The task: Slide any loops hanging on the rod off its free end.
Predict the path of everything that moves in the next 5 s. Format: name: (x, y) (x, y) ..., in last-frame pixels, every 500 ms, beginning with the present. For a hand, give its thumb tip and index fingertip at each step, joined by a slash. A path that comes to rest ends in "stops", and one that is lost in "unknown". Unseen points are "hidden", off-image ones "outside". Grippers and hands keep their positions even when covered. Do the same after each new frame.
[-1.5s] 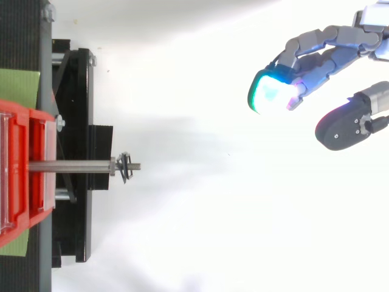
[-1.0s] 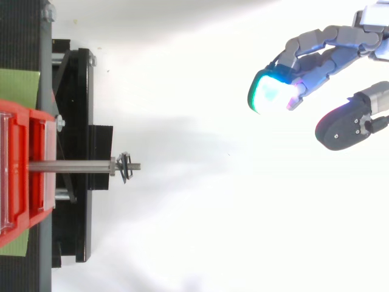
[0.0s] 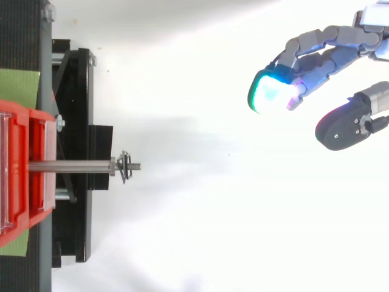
robot hand: (318, 137)/(263, 111) (318, 137)/(263, 111) (318, 137)/(263, 111) (318, 137)/(265, 112) (319, 138)/(265, 112) (321, 139)/(259, 108) (336, 135)/(252, 100) (379, 149)/(267, 100) (388, 166)/(281, 109) (388, 182)/(293, 119) (388, 198)/(305, 129)

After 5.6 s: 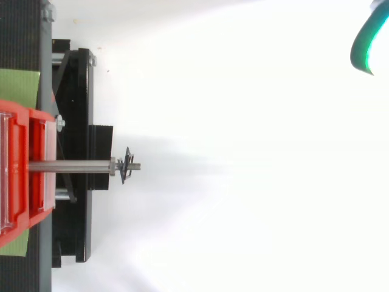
robot hand: (388, 152)/(378, 75) (388, 122)/(337, 60) (387, 130)/(293, 79) (369, 131)/(284, 90) (316, 150)/(244, 105) (253, 159)/(196, 119) (203, 178)/(155, 144) (185, 204)/(129, 170) (170, 224)/(109, 191) (165, 224)/(108, 190) (160, 223)/(107, 190)

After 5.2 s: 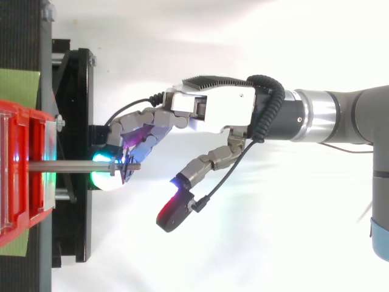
robot hand: (158, 223)/(107, 189) (139, 200)/(97, 188) (148, 204)/(103, 189) (166, 210)/(114, 186) (165, 196)/(111, 171) (159, 190)/(106, 163) (150, 193)/(98, 165) (146, 191)/(97, 165) (142, 193)/(96, 171) (147, 201)/(99, 177) (142, 200)/(102, 181)

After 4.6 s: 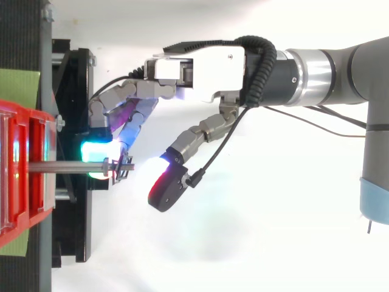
large black square loop: (119, 165) (119, 166) (119, 167) (120, 167) (127, 172) (139, 172) (174, 165) (199, 146) (201, 127) stops
small black square loop: (123, 167) (123, 168) (124, 169) (123, 168) (130, 173) (142, 174) (177, 165) (200, 145) (199, 124) stops
robot hand: (149, 203)/(100, 178) (140, 199)/(103, 182) (137, 198)/(107, 186) (134, 194)/(110, 186) (142, 197)/(118, 191) (158, 198)/(134, 190) (190, 193)/(167, 181) (210, 172)/(191, 165) (209, 147)/(193, 150) (210, 148)/(192, 149) (211, 150)/(191, 149)

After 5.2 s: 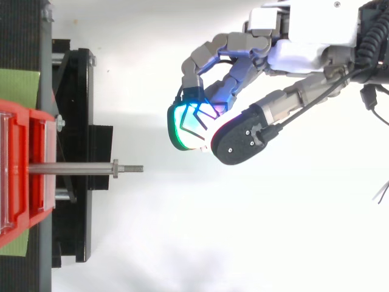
large black square loop: (202, 127) (203, 126) (208, 127) (207, 127) (207, 127) (208, 127) (216, 122) (218, 120) (219, 122) (223, 127) (223, 130)
small black square loop: (199, 122) (197, 122) (207, 122) (201, 123) (202, 123) (200, 122) (208, 116) (211, 114) (211, 114) (222, 124) (224, 127)
robot hand: (211, 150)/(190, 148) (219, 161)/(190, 148) (209, 147)/(191, 148) (210, 147)/(191, 148) (208, 141)/(193, 148) (213, 145)/(194, 148) (219, 153)/(201, 144) (219, 151)/(202, 142) (219, 148)/(204, 144) (222, 160)/(205, 146) (221, 162)/(205, 148)

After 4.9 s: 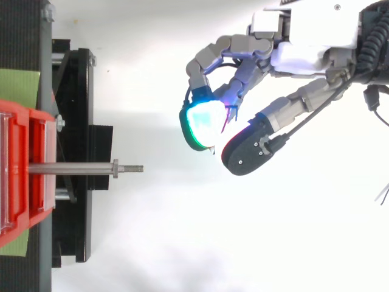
large black square loop: (223, 130) (224, 130) (227, 133) (228, 135) (228, 132) (228, 134) (229, 133) (229, 134) (230, 135) (232, 135) (235, 135)
small black square loop: (222, 127) (228, 128) (229, 130) (230, 133) (230, 131) (230, 132) (231, 132) (232, 132) (233, 133) (236, 134) (238, 135)
robot hand: (221, 162)/(205, 148) (220, 162)/(205, 148) (220, 161)/(211, 150) (220, 163)/(211, 151) (214, 149)/(212, 153) (212, 144)/(213, 153) (215, 149)/(213, 153) (214, 143)/(213, 154) (214, 144)/(214, 154) (213, 144)/(214, 153) (211, 144)/(214, 151)

